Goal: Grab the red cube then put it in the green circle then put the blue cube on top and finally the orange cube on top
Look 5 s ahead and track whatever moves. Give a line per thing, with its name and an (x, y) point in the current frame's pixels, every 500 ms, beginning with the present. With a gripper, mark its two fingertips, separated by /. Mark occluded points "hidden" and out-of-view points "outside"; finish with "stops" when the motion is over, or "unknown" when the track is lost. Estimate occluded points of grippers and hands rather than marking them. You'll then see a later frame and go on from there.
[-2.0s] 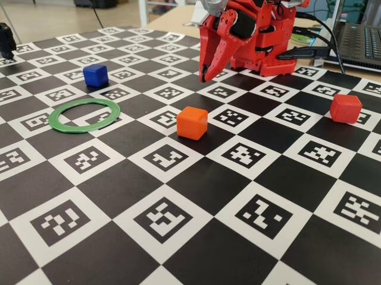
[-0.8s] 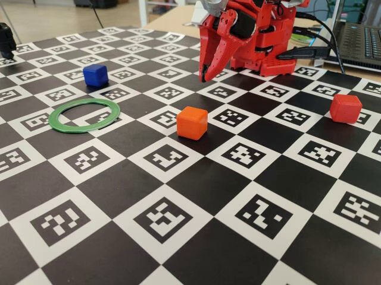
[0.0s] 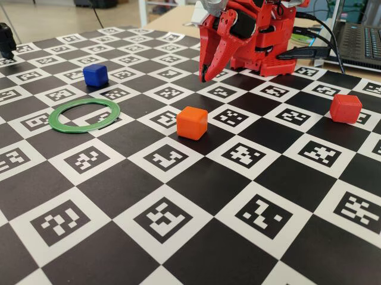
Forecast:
red robot gripper: (206, 81)/(202, 81) (207, 81)/(202, 82) (210, 82)/(206, 83) (216, 65)/(213, 64) outside outside (341, 22)/(326, 11) (337, 68)/(336, 47) (330, 102)/(340, 79) (327, 118)/(340, 95) (330, 127)/(342, 103)

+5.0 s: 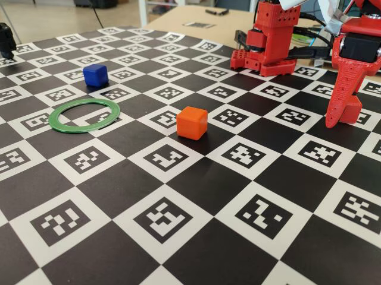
red cube: (346, 109) (346, 109) (346, 109) (346, 107) (340, 98) (247, 62) (152, 39) (102, 78) (87, 95) (80, 96) (80, 99)
red robot gripper: (330, 127)/(342, 103) (342, 132)/(344, 106) (345, 132)/(339, 106) (338, 123)/(341, 106) (329, 113)/(336, 96) (240, 78)/(249, 62) (137, 54)/(159, 37) (87, 91)/(111, 74) (72, 108)/(97, 91) (64, 109)/(90, 92) (65, 112)/(90, 95)

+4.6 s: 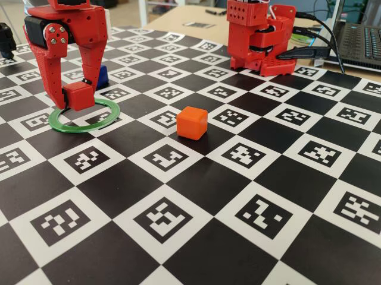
red cube: (79, 96) (80, 99) (82, 103) (84, 105) stops
red robot gripper: (63, 109)/(89, 92) (65, 112)/(91, 95) (68, 116)/(93, 98) (69, 119)/(95, 101) (65, 121)/(95, 102) (62, 115)/(101, 97) (54, 72)/(102, 60) (46, 10)/(104, 15) (57, 45)/(108, 40) (66, 75)/(111, 64) (67, 88)/(109, 75)

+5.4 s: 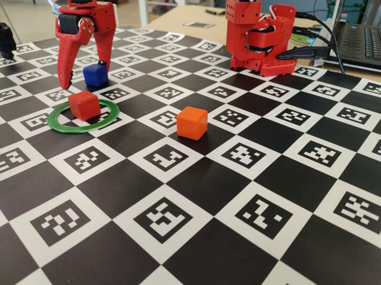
blue cube: (95, 75) (95, 75) (99, 74) (97, 60) (81, 20) (90, 24) (93, 55) (88, 77) (90, 83) (84, 80) (81, 83)
red robot gripper: (66, 89)/(104, 75) (74, 93)/(107, 78) (88, 88)/(108, 74) (90, 72)/(105, 61) (68, 32)/(93, 26) (74, 37)/(104, 30) (77, 69)/(107, 60) (73, 92)/(101, 81) (76, 98)/(104, 86) (69, 95)/(97, 85) (56, 98)/(97, 86)

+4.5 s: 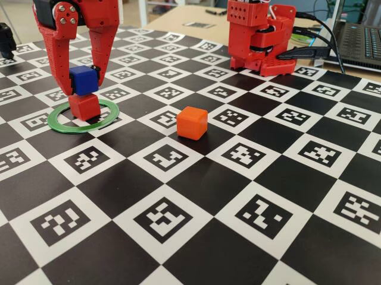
blue cube: (84, 80) (81, 83) (78, 85) stops
orange cube: (192, 123) (192, 123) (192, 123) (192, 123) (192, 123) (192, 123) (192, 123) (192, 123) (192, 123) (194, 121) (186, 89)
red robot gripper: (69, 95)/(97, 85) (56, 98)/(97, 86) (43, 101)/(96, 88) (87, 89)/(141, 74) (132, 76)/(186, 60) (148, 105)/(200, 87) (157, 131)/(207, 111) (160, 144)/(206, 120) (169, 149)/(203, 121) (183, 142)/(202, 120) (178, 107)/(194, 88)

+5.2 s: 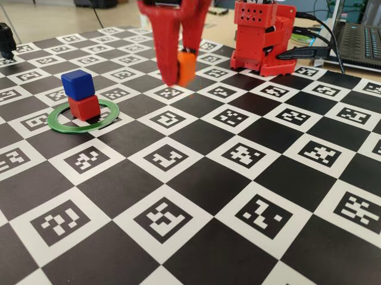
orange cube: (180, 68) (121, 59) (92, 56) (85, 59) (77, 62) stops
red robot gripper: (171, 85)/(189, 67) (109, 74)/(133, 62) (79, 72)/(106, 61) (71, 74)/(99, 64) (63, 77)/(92, 66) (71, 67)/(108, 59) (78, 57)/(124, 52) (86, 47)/(140, 45) (169, 70)/(183, 68) (207, 83)/(203, 84) (214, 85)/(209, 86)

